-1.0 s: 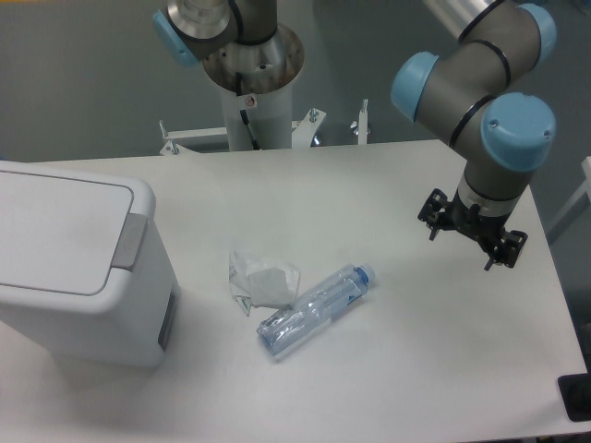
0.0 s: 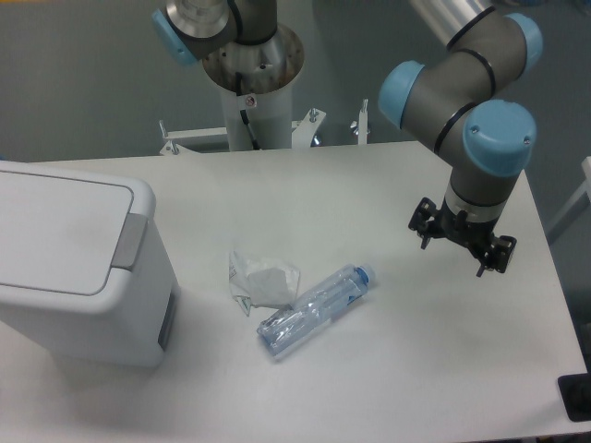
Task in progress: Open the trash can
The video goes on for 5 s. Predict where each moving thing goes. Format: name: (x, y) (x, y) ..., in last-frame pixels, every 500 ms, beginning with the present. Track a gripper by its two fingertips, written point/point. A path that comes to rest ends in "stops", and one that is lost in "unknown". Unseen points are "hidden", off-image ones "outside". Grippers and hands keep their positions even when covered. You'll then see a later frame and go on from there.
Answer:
gripper: (475, 269)/(425, 242) (459, 283)/(403, 271) (417, 292)/(358, 285) (368, 294)/(302, 287) (309, 283)/(241, 272) (240, 270)/(170, 256) (210, 257)/(141, 243) (209, 257)/(140, 243) (209, 259)/(141, 246) (210, 258)/(141, 244) (320, 274)/(252, 265)

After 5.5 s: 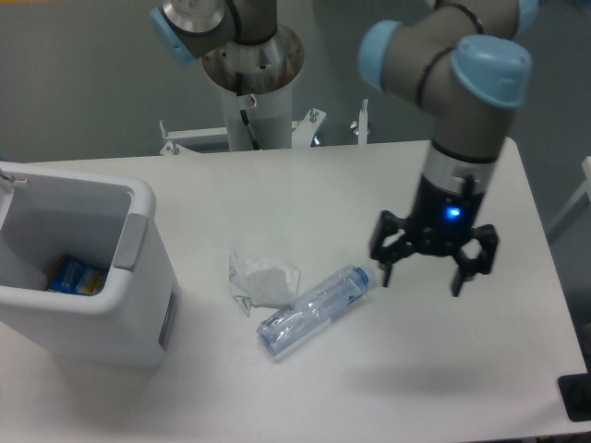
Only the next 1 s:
gripper: (455, 291)/(391, 282) (486, 281)/(424, 269) (483, 274)/(427, 252)

